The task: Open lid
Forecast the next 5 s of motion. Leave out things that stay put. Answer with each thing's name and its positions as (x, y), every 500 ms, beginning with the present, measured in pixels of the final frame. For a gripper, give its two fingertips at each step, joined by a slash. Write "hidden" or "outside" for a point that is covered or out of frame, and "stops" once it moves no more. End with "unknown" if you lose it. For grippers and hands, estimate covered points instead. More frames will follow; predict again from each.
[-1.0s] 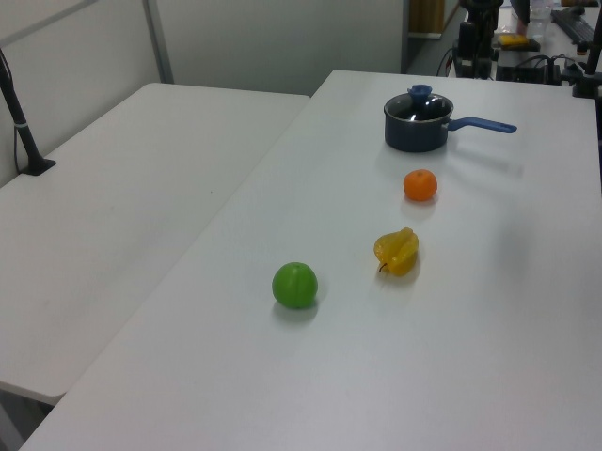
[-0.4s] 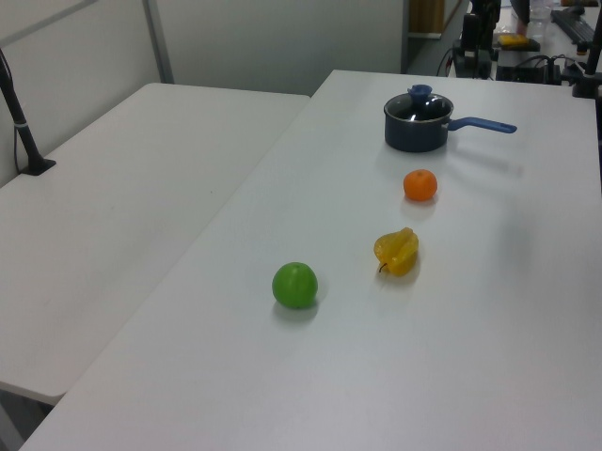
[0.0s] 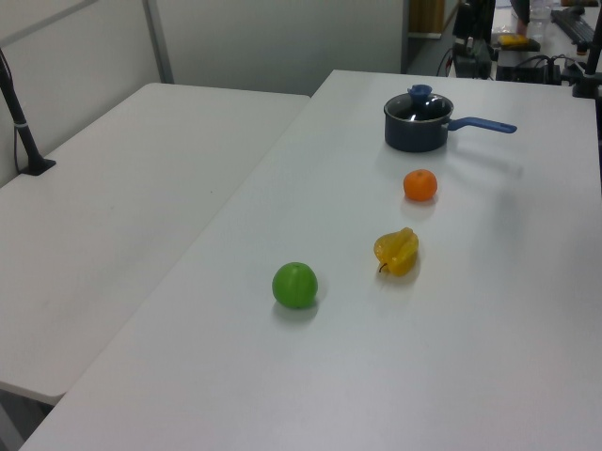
glass lid with blue knob: (419, 105) (419, 105) (419, 105) (419, 105) (419, 105) (419, 105) (413, 104) (395, 108) (375, 138) (360, 190) (356, 208)
gripper: (475, 39)/(459, 55) (466, 38)/(447, 52) (448, 57)/(427, 69) (435, 75)/(414, 88) (430, 86)/(410, 99) (428, 88)/(410, 100) (425, 85)/(411, 94) (413, 78)/(399, 86) (379, 117)/(364, 127) (363, 172)/(348, 184) (360, 187)/(344, 199)

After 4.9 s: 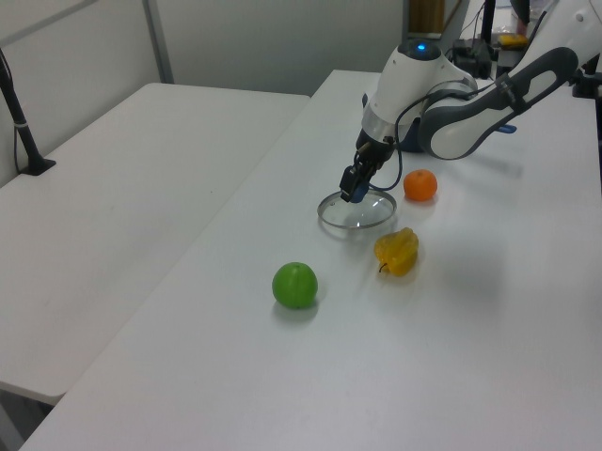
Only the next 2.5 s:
gripper: (360, 187)/(345, 199) (357, 192)/(341, 205) (359, 190)/(338, 207) (370, 147)/(347, 165) (423, 87)/(404, 105) (483, 55)/(472, 74)

